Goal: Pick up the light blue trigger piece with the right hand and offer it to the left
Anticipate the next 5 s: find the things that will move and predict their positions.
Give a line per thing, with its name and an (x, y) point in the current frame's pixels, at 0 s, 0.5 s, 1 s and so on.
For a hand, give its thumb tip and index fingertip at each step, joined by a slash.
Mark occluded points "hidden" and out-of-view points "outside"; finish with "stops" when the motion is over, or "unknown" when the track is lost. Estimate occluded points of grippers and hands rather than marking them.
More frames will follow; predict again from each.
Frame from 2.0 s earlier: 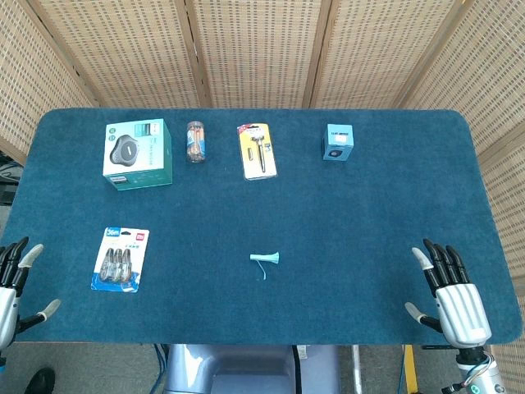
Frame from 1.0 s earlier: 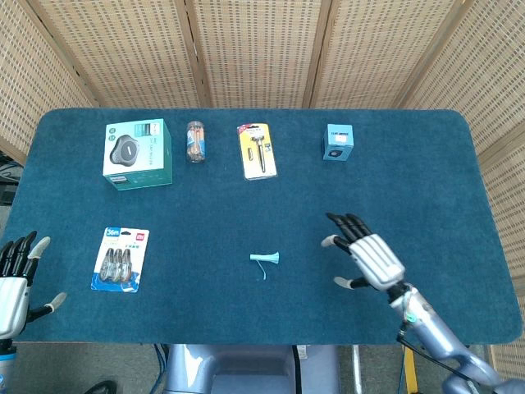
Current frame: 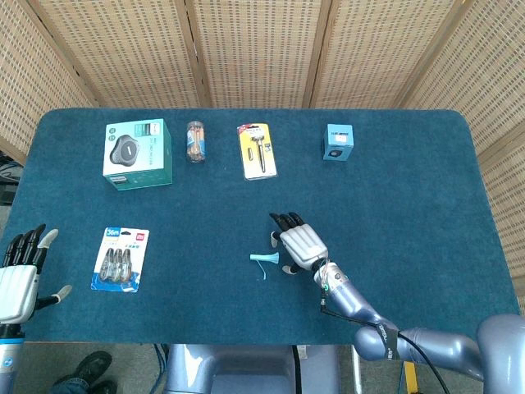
light blue trigger piece: (265, 258) (265, 258) (265, 258) (265, 258) (265, 259) (265, 260) (262, 260) (254, 257) (243, 257) (235, 257) (234, 254)
thin light blue paper strip: (262, 269) (262, 269) (262, 269) (262, 269) (262, 271) (262, 274) (258, 274) (249, 271) (238, 273) (231, 273) (228, 270)
left robot hand: (71, 286)/(57, 230) (70, 286)/(57, 230) (70, 286)/(55, 230) (69, 286)/(54, 230) (69, 286)/(55, 230) (70, 285)/(57, 229) (85, 279)/(82, 230) (142, 265)/(161, 248) (192, 270)/(208, 265) (210, 277)/(227, 271) (212, 277)/(227, 272)
right robot hand: (284, 268)/(274, 245) (278, 267)/(271, 248) (274, 268)/(268, 250) (273, 265)/(269, 253) (272, 265)/(269, 254) (272, 264)/(269, 256) (269, 264)/(266, 256) (261, 260)/(259, 253) (250, 261)/(248, 253) (243, 261)/(241, 252) (241, 259)/(240, 250)

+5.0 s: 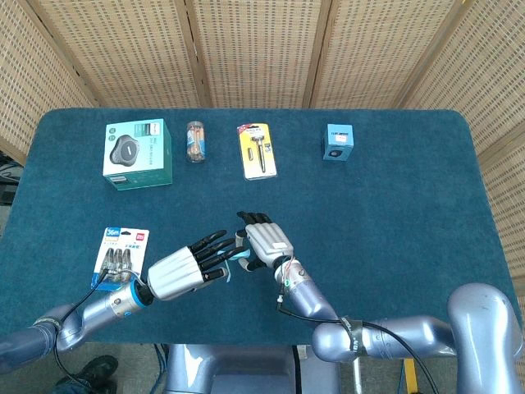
left robot hand: (212, 277)/(227, 272) (217, 279)/(231, 268) (202, 265)/(213, 255) (211, 267)/(224, 256) (223, 273)/(239, 261) (232, 277)/(249, 266) (234, 276)/(250, 267) stops

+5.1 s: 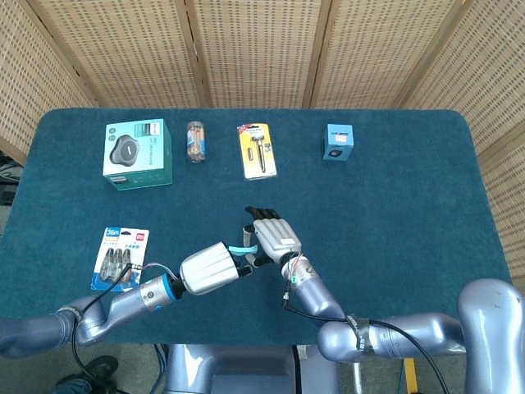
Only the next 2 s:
light blue trigger piece: (243, 250) (244, 250) (252, 240) (261, 243) (275, 250)
left robot hand: (239, 277)/(252, 269) (239, 277)/(252, 269) (226, 272)/(237, 265) (194, 262)/(205, 254) (161, 260)/(195, 230)
right robot hand: (249, 254)/(247, 246) (249, 254)/(249, 246) (259, 245)/(258, 238) (268, 247)/(267, 240) (270, 268)/(260, 221)

